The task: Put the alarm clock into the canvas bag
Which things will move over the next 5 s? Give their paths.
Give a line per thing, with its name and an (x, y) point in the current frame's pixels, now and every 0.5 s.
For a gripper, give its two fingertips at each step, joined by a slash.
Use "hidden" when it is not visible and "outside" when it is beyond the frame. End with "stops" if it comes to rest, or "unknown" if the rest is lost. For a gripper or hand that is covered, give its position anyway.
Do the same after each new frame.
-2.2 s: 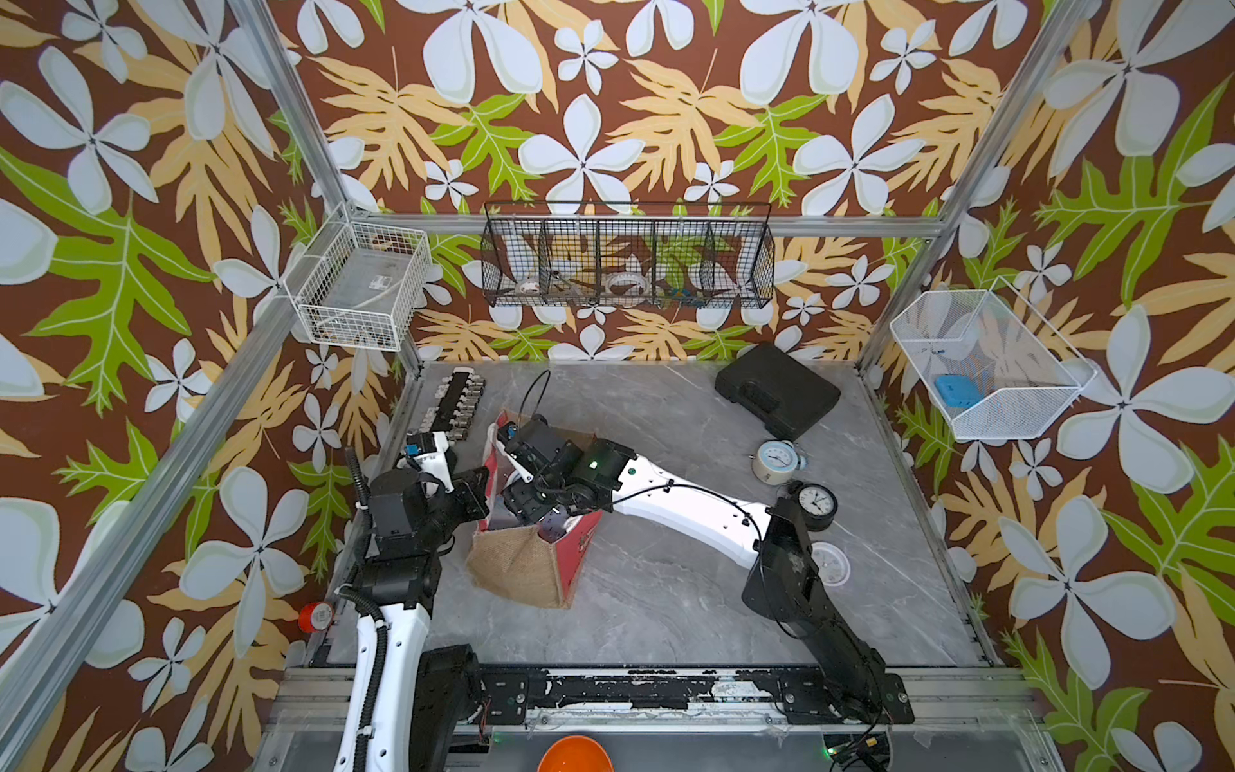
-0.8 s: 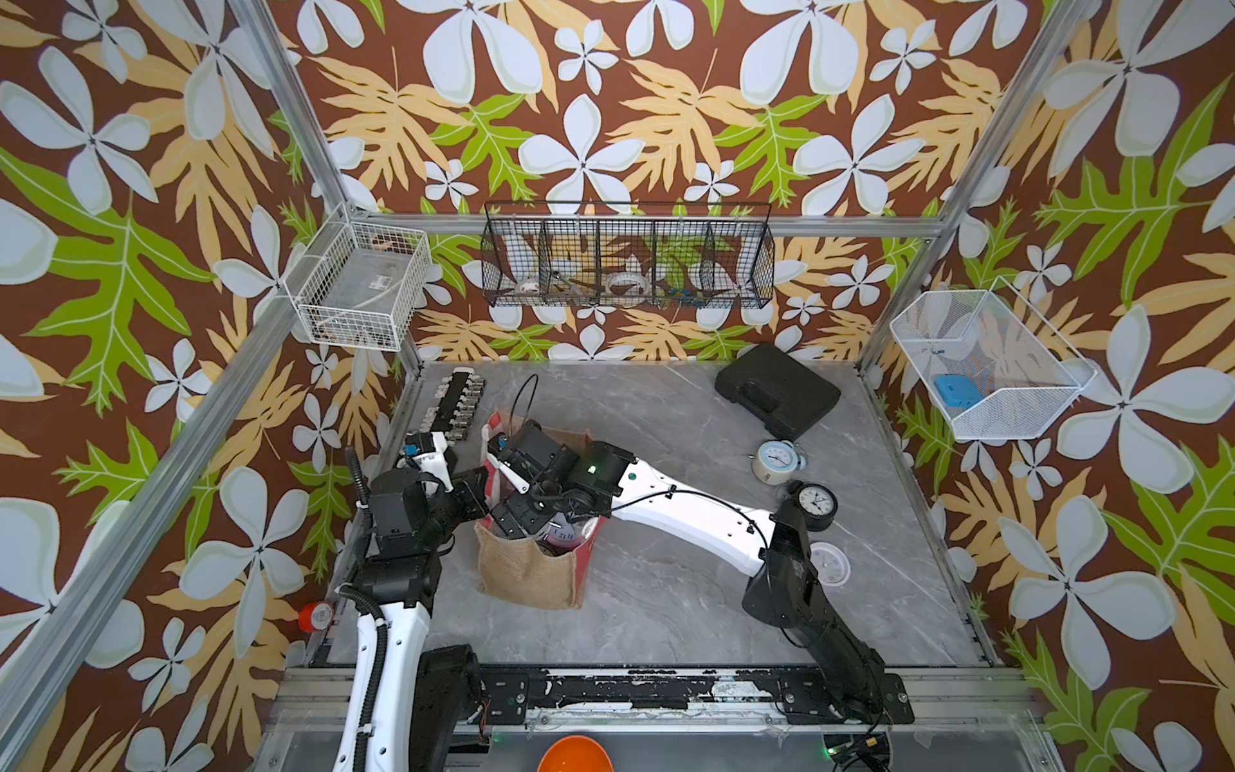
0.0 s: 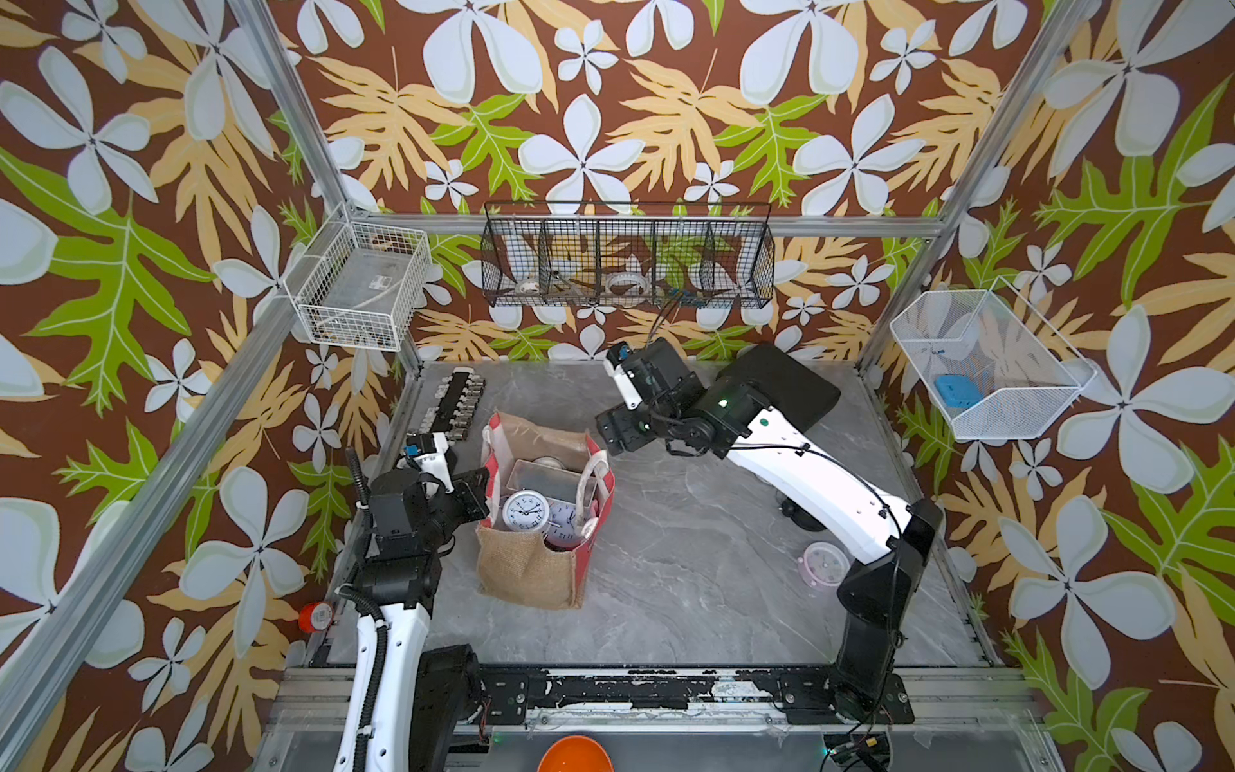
light blue alarm clock: hidden hidden (776, 463) (776, 464) (776, 465) (777, 466) (777, 467) (782, 462) (776, 433) (746, 388) (669, 367)
robot's right gripper: (600, 429)/(642, 407) (721, 417)/(766, 418) (760, 423)/(802, 447) (762, 444)/(801, 469) (760, 446)/(798, 471) (758, 451)/(795, 475) (761, 457)/(795, 478) (768, 457)/(797, 475) (767, 428)/(800, 443) (731, 390)/(769, 397) (654, 379)/(692, 374)

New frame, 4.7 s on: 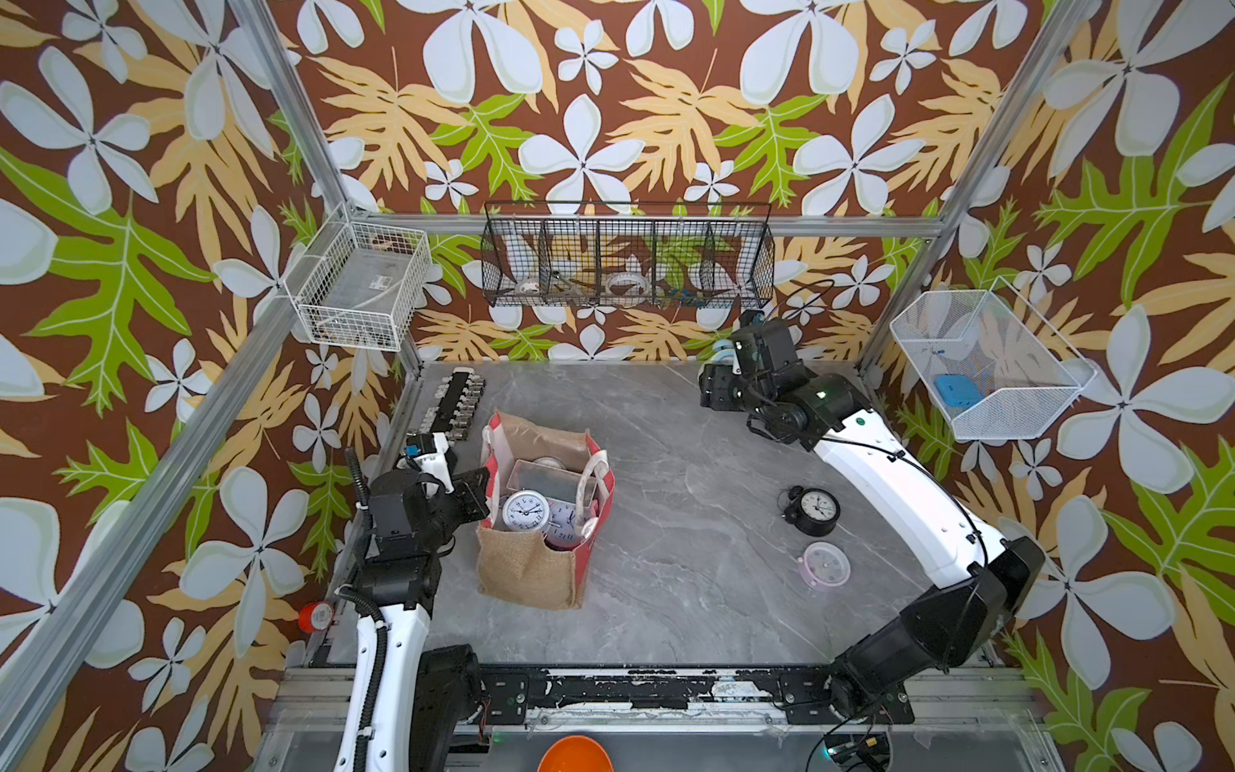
light blue alarm clock: (728, 367) (618, 380) (534, 425) (519, 448) (523, 454) stops
robot's right gripper: (704, 380)/(742, 382) (601, 392)/(638, 381) (521, 456)/(553, 434) (516, 482)/(545, 460) (520, 475)/(548, 452) (511, 481)/(545, 454) (517, 461)/(558, 429) (594, 423)/(639, 398) (714, 424)/(763, 418) (795, 468)/(845, 478) (799, 499)/(847, 513)

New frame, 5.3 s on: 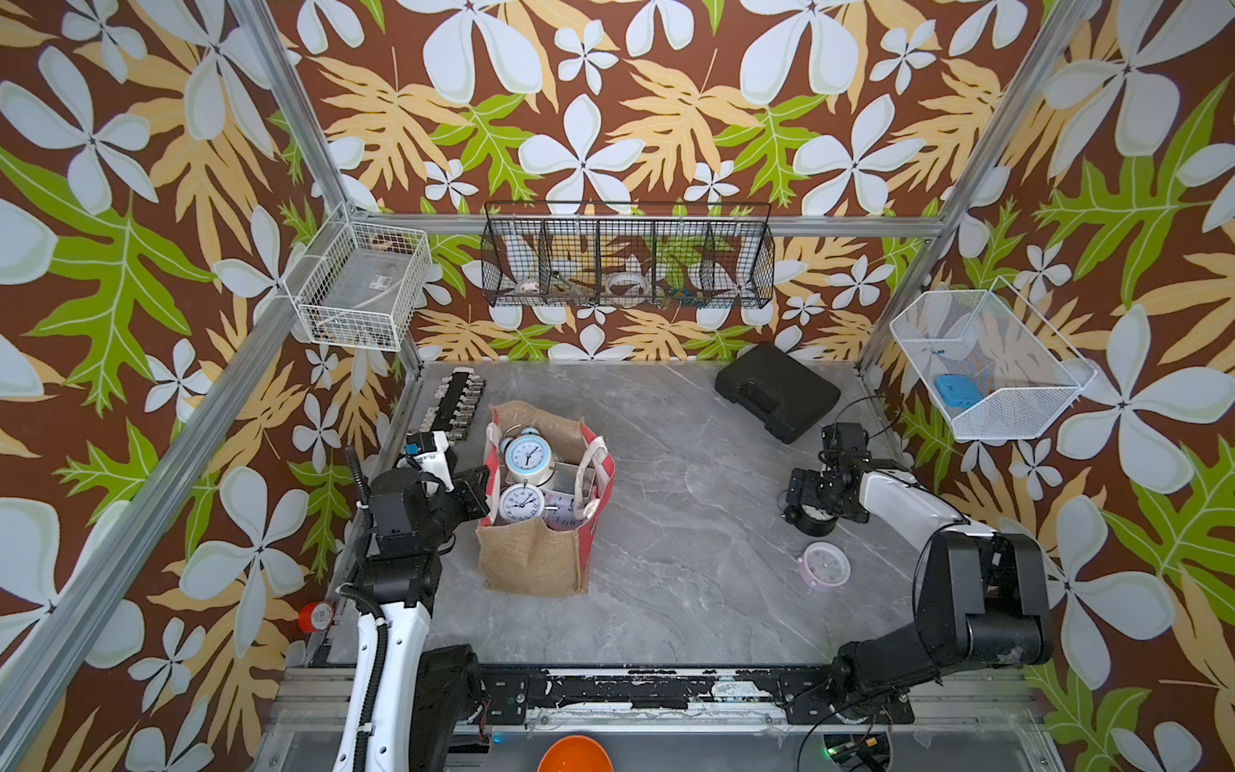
black alarm clock: (812, 511) (813, 501) (814, 491) (816, 477) (789, 438) (756, 401) (671, 390) (590, 424) (552, 482) (527, 515) (521, 517)
robot's right gripper: (796, 495)/(843, 509) (794, 502)/(838, 515) (797, 501)/(833, 512) (803, 471)/(839, 483) (790, 437)/(827, 446) (748, 397)/(785, 402) (657, 386)/(694, 383) (581, 415)/(617, 403) (540, 488)/(572, 466) (514, 530)/(541, 504) (507, 527)/(534, 504)

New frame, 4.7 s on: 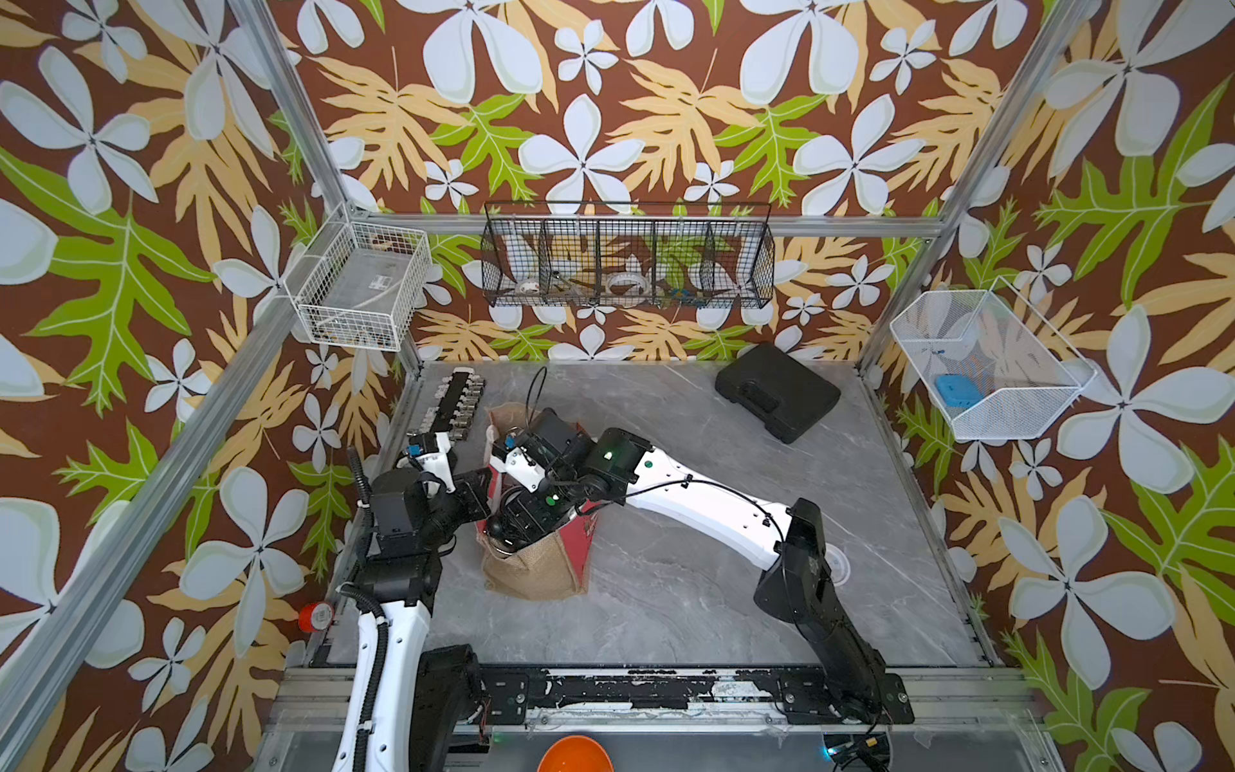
robot's right gripper: (505, 534)/(532, 508) (517, 516)/(545, 495) (509, 532)/(536, 504) (516, 559)/(545, 511) (518, 524)/(552, 481) (593, 462)/(634, 433) (726, 445)/(775, 446) (802, 494)/(851, 522) (814, 535)/(858, 572) (811, 545)/(849, 587) (810, 550)/(843, 587)

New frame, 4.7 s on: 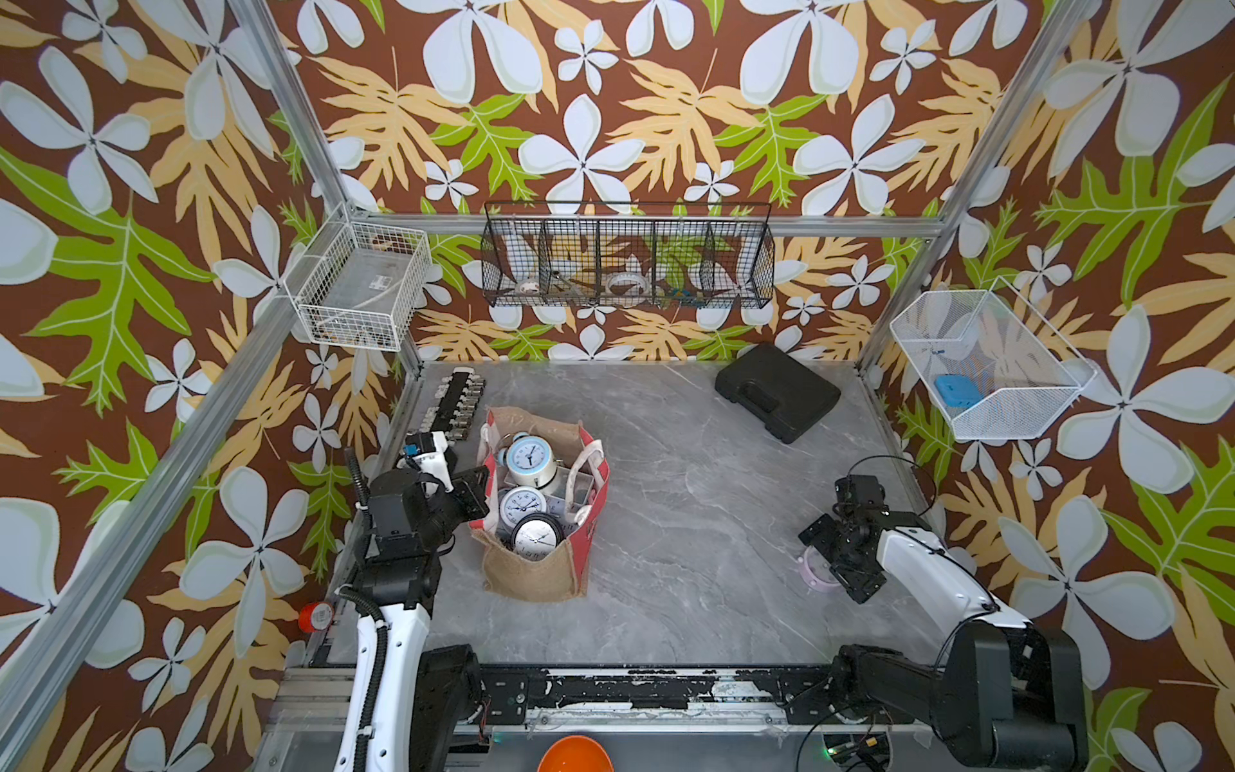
pink round alarm clock: (826, 564) (827, 563) (828, 562) (828, 511) (776, 450) (686, 410) (576, 439) (549, 489) (546, 503) stops
robot's right gripper: (811, 546)/(848, 588) (810, 552)/(841, 587) (816, 543)/(844, 573) (815, 496)/(846, 521) (770, 432)/(802, 443) (664, 410)/(699, 405) (548, 441)/(581, 420) (533, 507)/(561, 480) (530, 516)/(557, 489) (520, 521)/(552, 489) (516, 506)/(556, 468)

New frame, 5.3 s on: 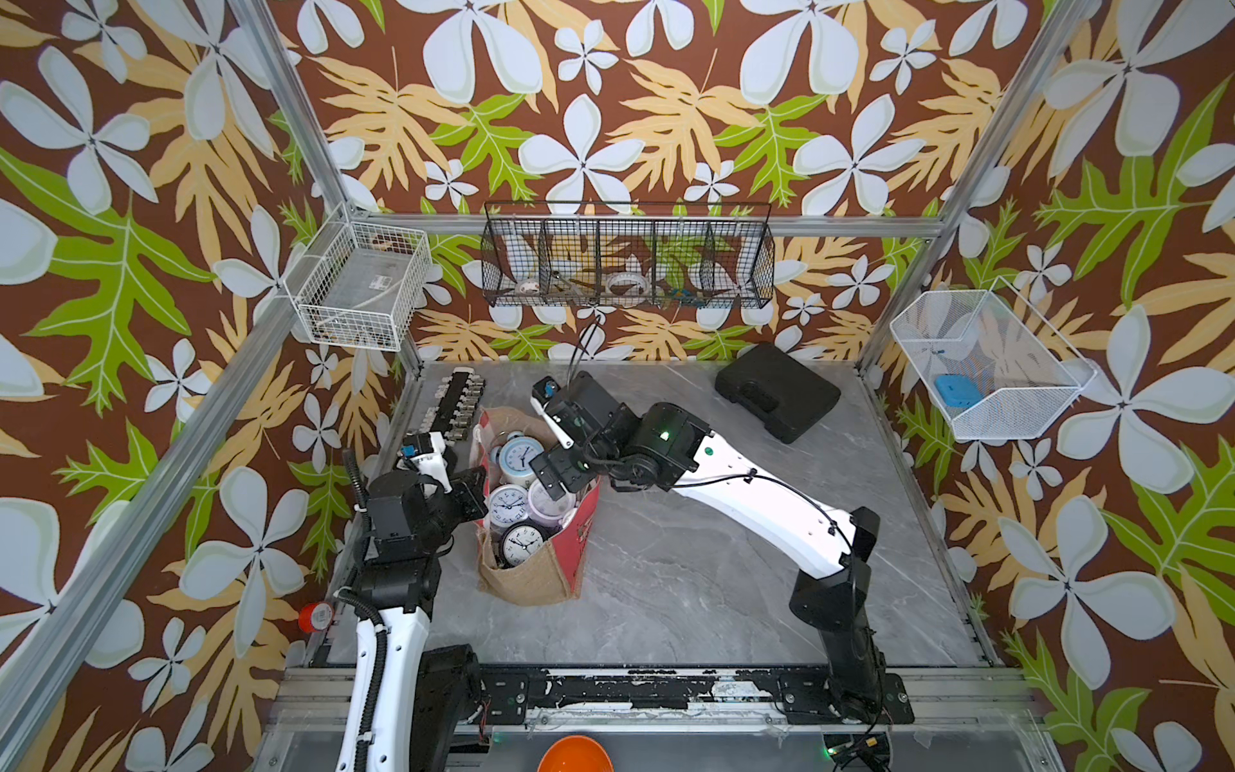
tan canvas bag with red sides: (533, 510) (533, 510) (536, 508) (576, 497) (632, 474) (650, 463) stops
white round alarm clock: (507, 506) (507, 506) (511, 506) (552, 497) (608, 476) (625, 465) stops
light blue alarm clock: (521, 459) (521, 459) (524, 459) (565, 452) (621, 434) (639, 424) stops
black alarm clock: (523, 542) (523, 542) (529, 541) (577, 526) (638, 498) (659, 484) stops
pink round alarm clock: (550, 498) (552, 498) (557, 496) (603, 487) (659, 467) (677, 456) stops
robot's left gripper: (482, 469)/(484, 469) (479, 469)/(481, 469) (481, 467)/(484, 467) (524, 464)/(526, 464) (605, 445)/(607, 445) (598, 410)/(616, 409) (496, 434)/(548, 424) (453, 498)/(504, 480) (452, 478)/(503, 470) (459, 474)/(511, 469) (463, 470)/(513, 465)
robot's right gripper: (539, 470)/(583, 437) (576, 471)/(612, 459) (585, 478)/(587, 478) (636, 454)/(636, 454) (704, 425)/(705, 425) (707, 404)/(734, 402) (782, 430)/(837, 433) (804, 484)/(856, 490) (799, 477)/(851, 486) (795, 471)/(845, 478) (794, 470)/(843, 476)

